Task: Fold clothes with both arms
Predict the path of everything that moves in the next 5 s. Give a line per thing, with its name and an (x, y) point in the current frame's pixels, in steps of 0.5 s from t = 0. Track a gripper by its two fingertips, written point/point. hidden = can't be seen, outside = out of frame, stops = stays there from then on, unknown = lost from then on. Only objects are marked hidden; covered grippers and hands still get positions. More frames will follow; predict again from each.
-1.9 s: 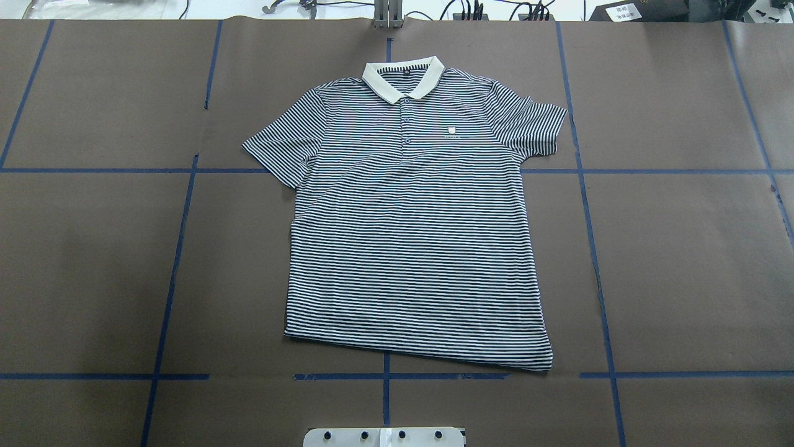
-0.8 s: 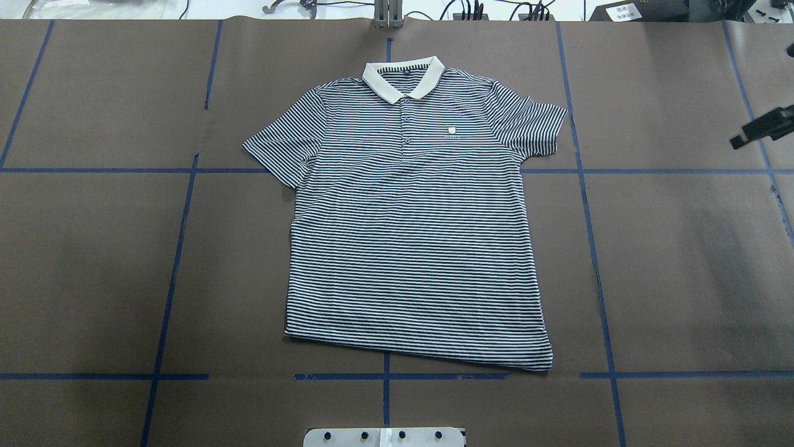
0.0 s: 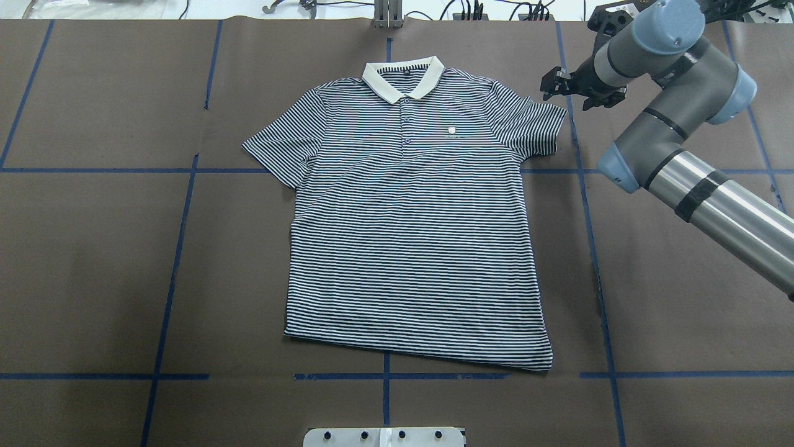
robot's left gripper: outside outside outside outside outside outside outside outside/(14, 109) (103, 82)/(142, 85) (198, 110)/(232, 115) (226, 132)/(251, 136)
robot's right gripper: (544, 98)/(580, 107) (542, 104)/(573, 111) (555, 110)/(566, 113) (543, 103)/(543, 103) (485, 112)/(485, 112) (452, 115)/(452, 115) (449, 107)/(455, 110) (447, 88)/(478, 98) (475, 88)/(514, 103) (494, 94)/(533, 111) (498, 97)/(538, 113)

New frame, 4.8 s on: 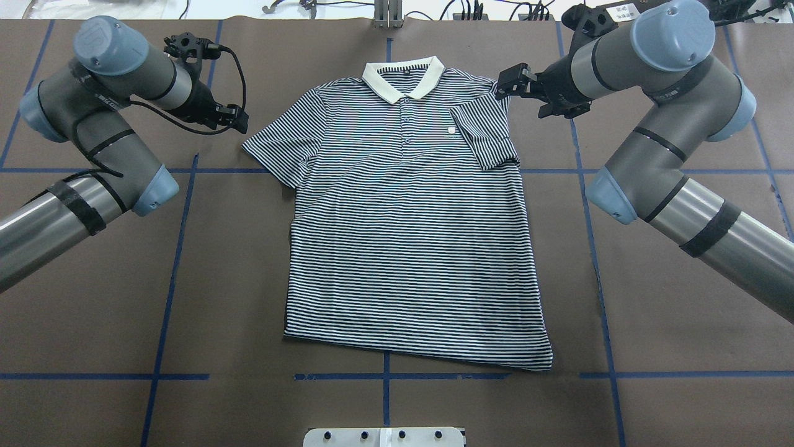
robot's left gripper: (218, 126)/(246, 130) (234, 137)/(255, 141) (236, 143)/(256, 146) (240, 147)/(257, 150) (261, 140)/(261, 140) (302, 117)/(302, 117) (351, 122)/(351, 122) (357, 117)/(359, 117) (357, 112)/(381, 112) (325, 147)/(353, 145) (300, 180)/(331, 177)
robot's right gripper: (497, 96)/(536, 113) (500, 98)/(540, 114) (503, 99)/(542, 115) (504, 99)/(543, 114) (505, 98)/(544, 114) (505, 98)/(544, 113) (504, 99)/(543, 114) (504, 100)/(543, 115) (500, 98)/(539, 114) (511, 182)/(550, 204) (502, 288)/(545, 310)

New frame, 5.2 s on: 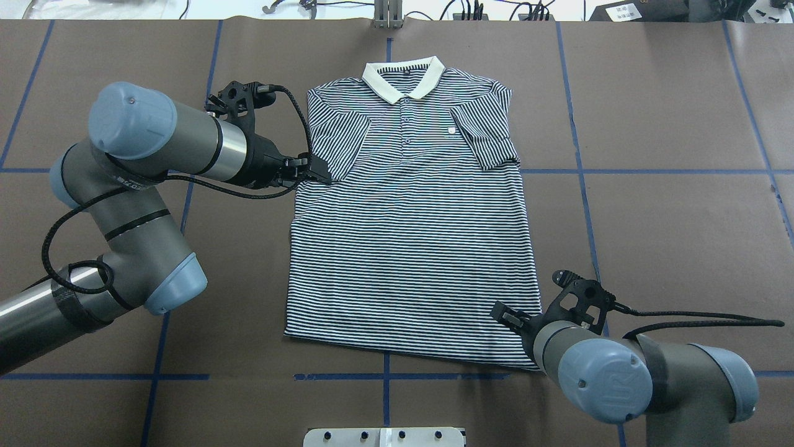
robot's left gripper: (299, 183)/(330, 179) (299, 186)/(331, 180) (299, 188)/(331, 182) (299, 187)/(331, 182) (306, 196)/(339, 187) (288, 278)/(322, 270) (279, 320)/(313, 312) (280, 329)/(308, 322) (297, 328)/(298, 327) (294, 363)/(295, 363) (289, 320)/(290, 319)
robot's right gripper: (504, 311)/(545, 333) (518, 324)/(554, 343) (529, 337)/(563, 356) (541, 348)/(549, 352) (540, 354)/(541, 354) (540, 354)/(541, 354) (540, 353)/(541, 353) (540, 353)/(540, 353) (541, 352)/(541, 352) (561, 358)/(562, 358) (550, 292)/(550, 292)

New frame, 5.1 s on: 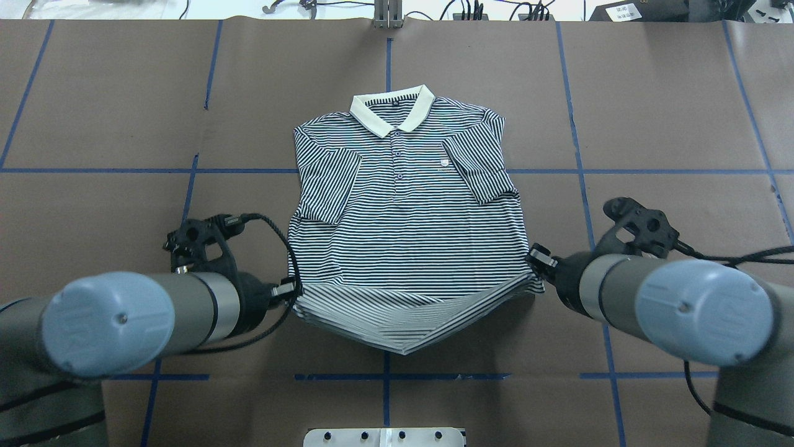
striped polo shirt: (411, 222) (407, 202) (403, 182) (400, 166) (400, 166) (401, 166) (401, 166) (401, 166) (401, 166) (408, 182) (435, 229)
robot's left gripper: (289, 296)/(290, 295) (293, 175)/(293, 175) (284, 126)/(285, 126) (286, 119)/(287, 119) (278, 117)/(293, 113) (271, 115)/(287, 111) stops
robot's right gripper: (542, 271)/(542, 272) (521, 151)/(522, 152) (506, 94)/(506, 95) (494, 88)/(499, 91) (485, 88)/(508, 99) (497, 159)/(525, 174) (499, 187)/(528, 202) (499, 196)/(525, 208) (508, 200)/(511, 202) (521, 221)/(521, 221) (528, 317)/(528, 317)

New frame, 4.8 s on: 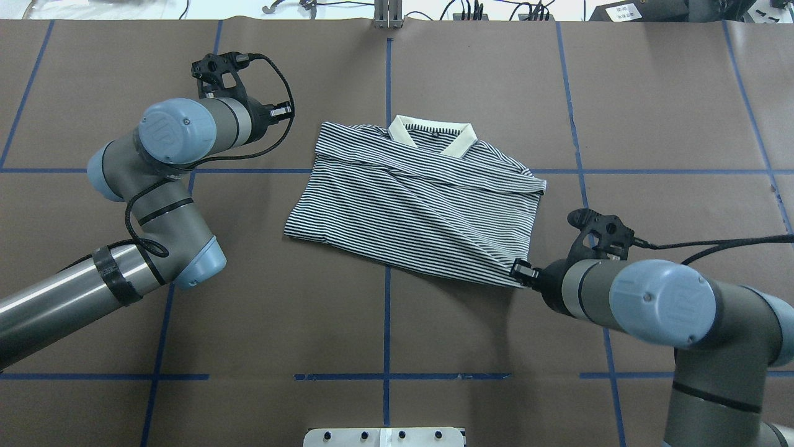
striped polo shirt: (423, 204) (454, 272) (474, 323) stops
robot's left gripper: (272, 116)/(288, 112) (275, 113)/(291, 109) (284, 112)/(302, 107) (297, 186)/(318, 177) (309, 295)/(336, 286) (318, 311)/(343, 304) (323, 305)/(341, 300) (328, 302)/(330, 301) (318, 276)/(319, 276) (314, 274)/(328, 271) (313, 288)/(336, 283)
robot's right gripper: (526, 281)/(526, 281) (545, 389)/(545, 389) outside (523, 428)/(569, 440) (528, 334)/(576, 355) (528, 317)/(576, 339) stops

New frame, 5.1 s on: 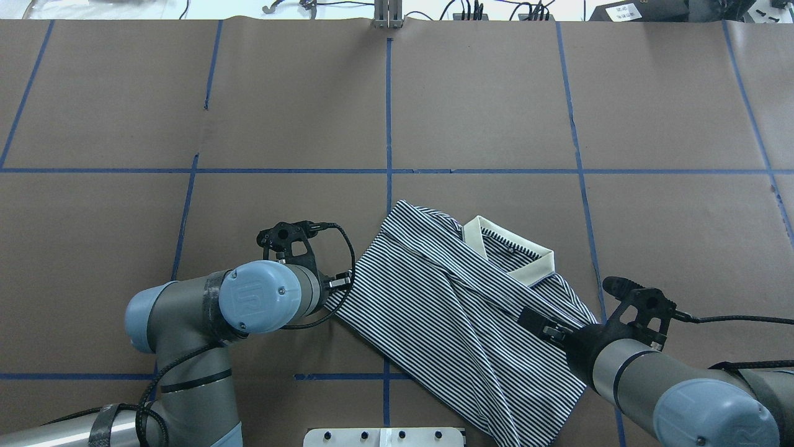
striped polo shirt: (474, 323) (474, 323) (474, 323) (474, 323) (473, 323) (436, 305) (389, 273) (360, 239) (347, 223) stops
robot's left gripper: (314, 290)/(337, 284) (317, 298)/(338, 293) (319, 301)/(337, 297) (327, 300)/(328, 300) (325, 297)/(325, 297) (301, 251)/(301, 251) (272, 163)/(272, 163) (287, 103)/(287, 103) (277, 100)/(292, 99) (258, 105)/(280, 103) (258, 106)/(280, 104)
robot's right gripper: (525, 314)/(572, 336) (526, 314)/(572, 336) (526, 314)/(573, 336) (525, 314)/(572, 336) (525, 314)/(572, 336) (525, 314)/(572, 335) (526, 310)/(573, 333) (526, 303)/(572, 326) (495, 296)/(540, 320) (431, 293)/(471, 321) (397, 293)/(434, 322)

